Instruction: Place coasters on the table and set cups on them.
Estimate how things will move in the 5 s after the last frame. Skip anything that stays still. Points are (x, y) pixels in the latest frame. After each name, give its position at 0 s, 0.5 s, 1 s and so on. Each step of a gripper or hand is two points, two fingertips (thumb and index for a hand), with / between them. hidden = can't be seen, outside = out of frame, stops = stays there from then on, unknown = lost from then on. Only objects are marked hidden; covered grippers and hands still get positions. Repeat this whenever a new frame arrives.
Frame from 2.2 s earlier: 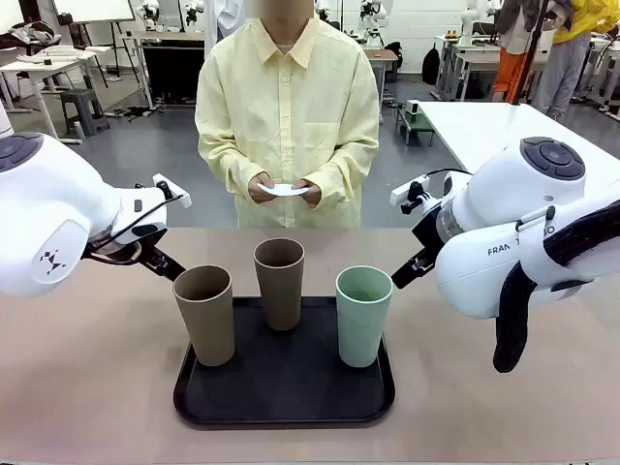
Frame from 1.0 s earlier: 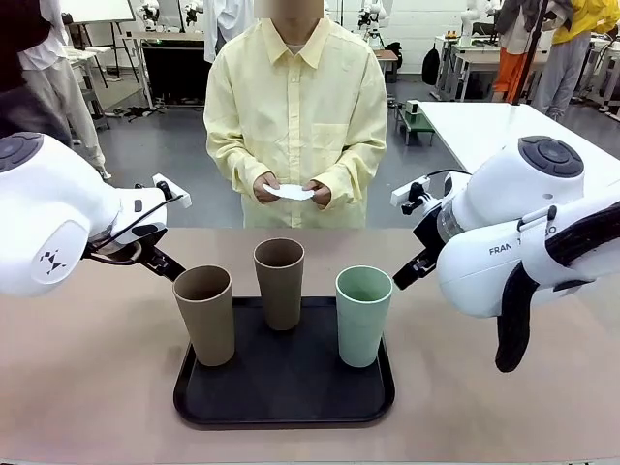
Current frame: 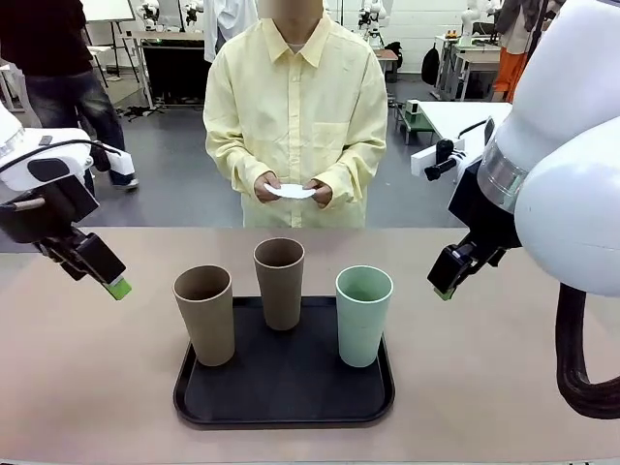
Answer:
white paper coaster: (290, 191) (290, 192) (289, 192) (289, 191) (290, 190) (292, 189) (345, 194) (418, 235) (466, 270) stops
white paper coaster: (290, 191) (290, 192) (289, 192) (289, 191) (288, 190) (288, 189) (282, 187) stops
white paper coaster: (290, 191) (290, 192) (289, 192) (289, 191) (288, 190) (288, 189) (282, 187) stops
hand on the right: (304, 187)/(310, 197) (303, 188)/(309, 197) (304, 188)/(309, 197) (303, 188)/(309, 196) (304, 188)/(306, 195) (305, 189)/(304, 195) (358, 189)/(351, 199) (426, 231)/(429, 230) (471, 254)/(481, 250) (365, 205)/(367, 213) (286, 186)/(284, 195)
robot's left gripper: (126, 294)/(89, 276) (135, 264)/(104, 257) (69, 191)/(82, 225) (2, 215)/(21, 263) outside outside stops
robot's right gripper: (487, 264)/(442, 293) (484, 260)/(439, 274) (517, 256)/(503, 225) (598, 276)/(596, 232) outside outside outside outside outside outside (612, 259)/(602, 239)

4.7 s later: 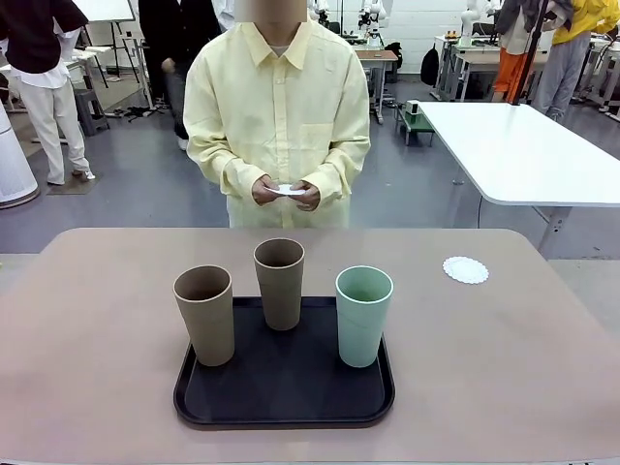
hand on the right: (293, 187)/(290, 197) (282, 185)/(281, 194) (288, 186)/(289, 194) (294, 187)/(296, 195) (299, 186)/(299, 194) stops
robot's right gripper: outside (561, 229)/(545, 228) (466, 250)/(462, 275) (458, 254)/(456, 279) (451, 246)/(462, 275) (427, 291)/(448, 321) (409, 292)/(422, 323) (407, 293)/(419, 324) (401, 289)/(413, 321) (390, 289)/(402, 321) (370, 296)/(383, 329)

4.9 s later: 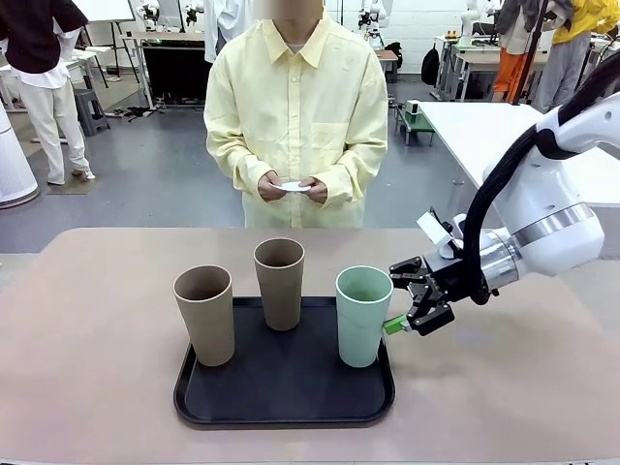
mint green cup: (363, 315) (359, 314) (352, 311) (350, 310) (351, 312) (353, 317) (351, 319) (374, 267) (394, 223) (406, 214) (449, 194)
robot's right gripper: (373, 296)/(385, 328) (365, 300)/(378, 333) (352, 306)/(367, 339) (350, 309)/(364, 341) (347, 312)/(362, 344) (342, 319)/(358, 351) (340, 337)/(344, 343) (344, 308)/(357, 334) (383, 232)/(391, 254) (394, 229)/(399, 250) (504, 185)/(497, 193)

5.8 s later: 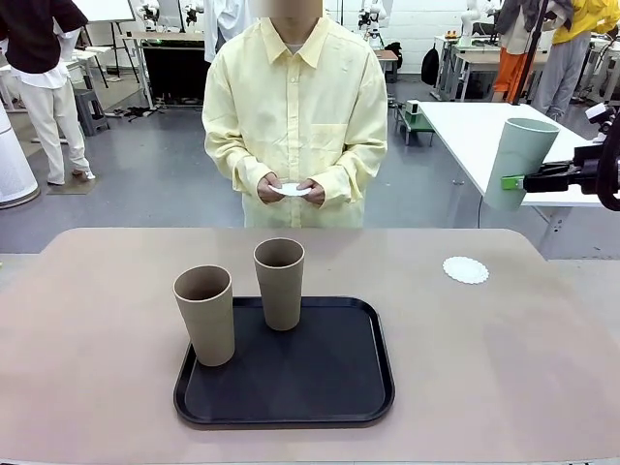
mint green cup: (519, 163) (513, 171) (496, 204) (480, 222) (475, 227) (473, 231) (473, 234) stops
robot's right gripper: (509, 178)/(500, 184) (505, 183)/(499, 191) (483, 215)/(484, 232) (471, 229)/(472, 245) (466, 236)/(466, 252) (466, 236)/(466, 252) (466, 238)/(466, 254) (465, 244)/(465, 260) (470, 246)/(470, 265) (486, 257)/(486, 278) (508, 239)/(508, 268)

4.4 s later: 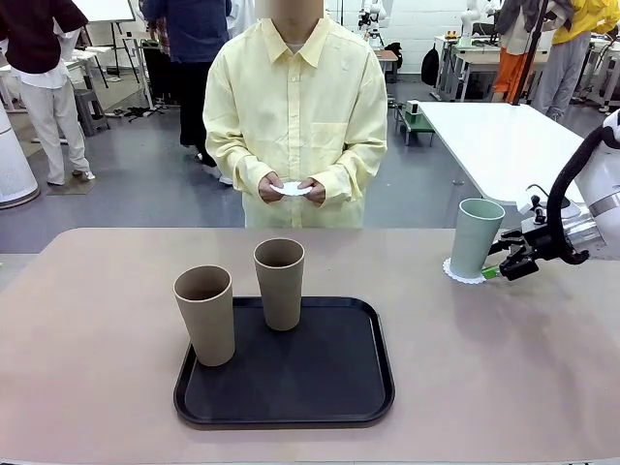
robot's right gripper: (483, 255)/(483, 276) (502, 247)/(502, 273) (531, 214)/(534, 252) (542, 201)/(552, 243) (548, 202)/(562, 243) (548, 201)/(562, 242) (548, 201)/(561, 242) (602, 251)/(603, 281) outside outside outside

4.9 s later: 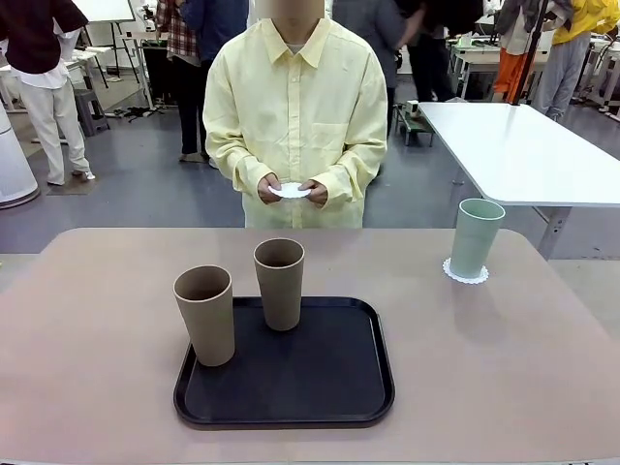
white paper coaster: (290, 191) (290, 191) (294, 198) (298, 204) (300, 208) hidden (288, 262) stops
white paper coaster: (290, 191) (290, 191) (287, 191) (284, 191) (280, 190) (275, 190) (274, 190) (275, 191) (277, 192) (279, 193) (274, 194)
hand on the left: (279, 188)/(282, 198) (279, 188)/(282, 198) (277, 188)/(280, 198) (275, 188)/(278, 198) (270, 188)/(274, 197) (265, 187)/(269, 196) (263, 187)/(268, 196) (266, 189)/(270, 197) (268, 190)/(272, 197) (270, 190)/(274, 198) (264, 191)/(269, 199)
hand on the right: (299, 188)/(304, 197) (300, 189)/(305, 198) (306, 195)/(307, 204) (312, 201)/(309, 210) (310, 221)/(308, 231) (300, 232)/(306, 243) (296, 206)/(303, 219) (292, 199)/(297, 209) (287, 191)/(290, 200) (287, 191)/(289, 198) (282, 192)/(285, 199)

